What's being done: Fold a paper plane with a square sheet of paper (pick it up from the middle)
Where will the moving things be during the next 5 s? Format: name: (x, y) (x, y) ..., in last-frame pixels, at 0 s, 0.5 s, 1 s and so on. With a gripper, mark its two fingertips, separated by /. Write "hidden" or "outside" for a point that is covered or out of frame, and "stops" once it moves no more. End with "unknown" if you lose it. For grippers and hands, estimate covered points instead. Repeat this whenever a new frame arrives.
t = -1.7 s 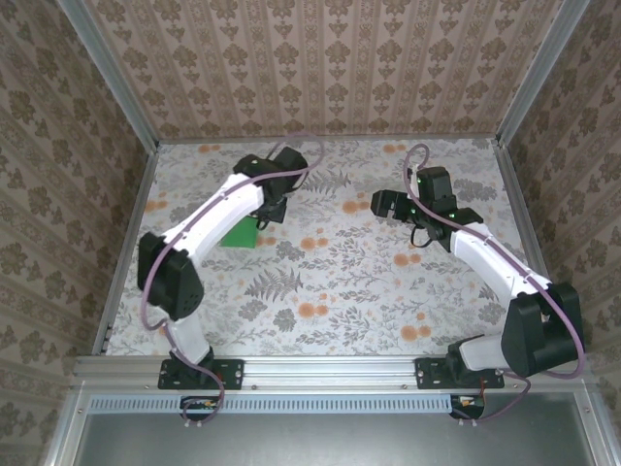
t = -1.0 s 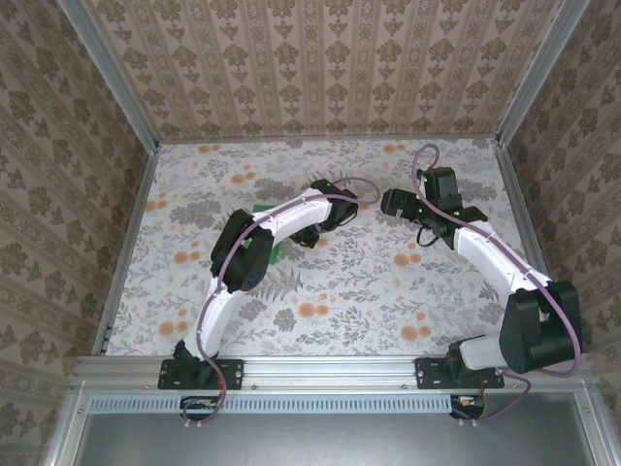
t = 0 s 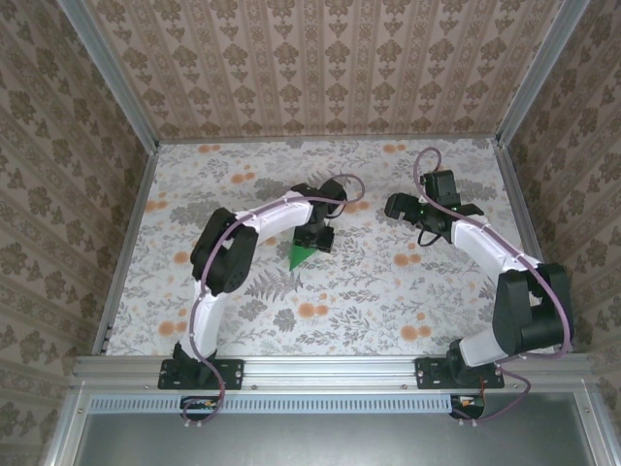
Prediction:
green paper sheet: (304, 240) (309, 241) (310, 241) (310, 241) (311, 242) (317, 248) (323, 253) stops
robot's left gripper: (309, 247)/(322, 250) (327, 231)/(349, 234) (258, 219)/(289, 212) (222, 239)/(251, 224) (224, 240)/(253, 225) (253, 244)/(278, 234) (315, 239)/(321, 237) (314, 245)/(317, 245) (310, 250)/(311, 250) stops
robot's right gripper: (391, 208)/(420, 218) (388, 211)/(415, 221) (343, 219)/(359, 221) (287, 246)/(296, 246) (291, 259)/(302, 257) (306, 268)/(323, 264) (336, 254)/(359, 261) (337, 260)/(355, 267) (339, 273)/(352, 278) (336, 279)/(349, 283) (329, 271)/(340, 276)

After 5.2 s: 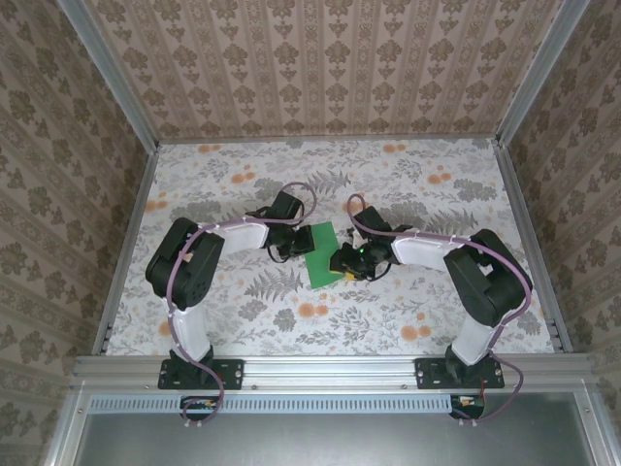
robot's right gripper: (331, 271)/(340, 275) (341, 276)/(343, 277) (330, 263)/(330, 264) (327, 263)/(328, 263) (324, 261)/(324, 261) (319, 259)/(320, 260) stops

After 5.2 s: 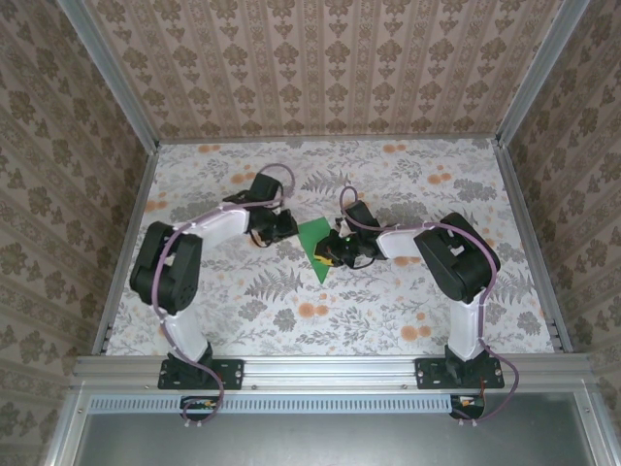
robot's left gripper: (291, 235)/(295, 234) (281, 237)/(286, 234) (308, 246)/(309, 245) (314, 252)/(314, 252) (312, 256)/(312, 256) (309, 257)/(310, 257) (305, 254)/(305, 254) (305, 254)/(306, 254) (308, 248)/(309, 248) (314, 258)/(314, 258) (317, 267)/(317, 267)
robot's right gripper: (315, 256)/(318, 259) (312, 253)/(318, 258) (318, 259)/(318, 259) (318, 259)/(318, 259) (318, 259)/(318, 259) (322, 251)/(323, 251) (322, 246)/(323, 246) (323, 253)/(323, 254) stops

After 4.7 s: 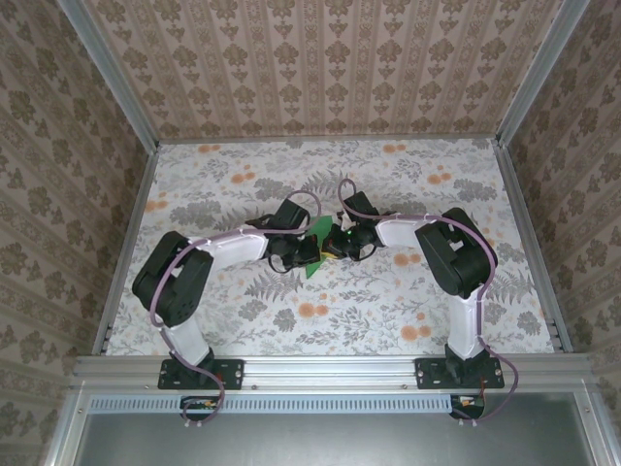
robot's left gripper: (317, 260)/(317, 260) (316, 269)/(316, 269) (311, 275)/(311, 275) (306, 272)/(306, 272) (310, 267)/(311, 267) (309, 270)/(309, 270) (308, 271)/(308, 271) (305, 272)/(305, 272) (296, 270)/(297, 270) stops
robot's right gripper: (323, 253)/(323, 253) (323, 253)/(324, 253) (323, 253)/(324, 253) (324, 254)/(324, 254) (324, 253)/(324, 253) (324, 253)/(324, 253) (317, 262)/(317, 262) (344, 240)/(344, 240) (324, 244)/(325, 244) (320, 254)/(320, 254) (316, 251)/(316, 252)

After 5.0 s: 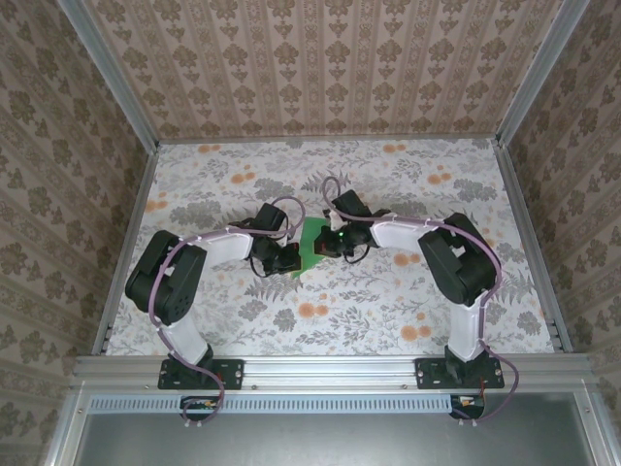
robot's left gripper: (298, 269)/(298, 269) (298, 270)/(298, 270) (295, 280)/(296, 280) (304, 248)/(307, 248) (302, 251)/(305, 250) (296, 252)/(298, 252) stops
robot's right gripper: (315, 252)/(316, 252) (314, 257)/(314, 258) (315, 257)/(315, 257) (317, 242)/(324, 246) (328, 240)/(342, 248) (328, 242)/(341, 250) (323, 245)/(333, 252) (320, 245)/(329, 252) (319, 246)/(327, 252) (317, 244)/(322, 248) (316, 249)/(317, 250)

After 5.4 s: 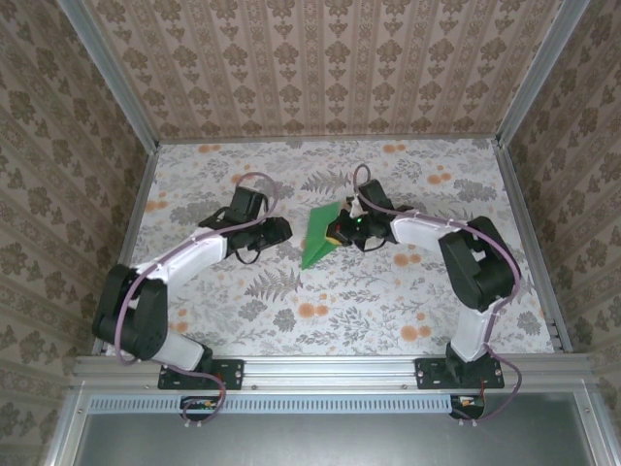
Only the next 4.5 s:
green paper sheet: (322, 232) (338, 225) (339, 237) (340, 239) (340, 240) (340, 241) (341, 243) (342, 245) stops
robot's left gripper: (274, 239)/(287, 233) (283, 234)/(310, 236) (297, 235)/(322, 247) (314, 243)/(332, 260) (323, 244)/(333, 255) (326, 248)/(328, 250) (324, 249)/(325, 251) (331, 247)/(332, 247) (335, 247)/(336, 248) (334, 255)/(335, 255)
robot's right gripper: (326, 237)/(326, 237) (339, 231)/(340, 232) (337, 237)/(338, 237) (342, 242)/(342, 242) (337, 244)/(337, 244) (332, 241)/(338, 249) (345, 223)/(359, 241) (342, 233)/(353, 244) (340, 238)/(351, 248) (345, 242)/(355, 253)

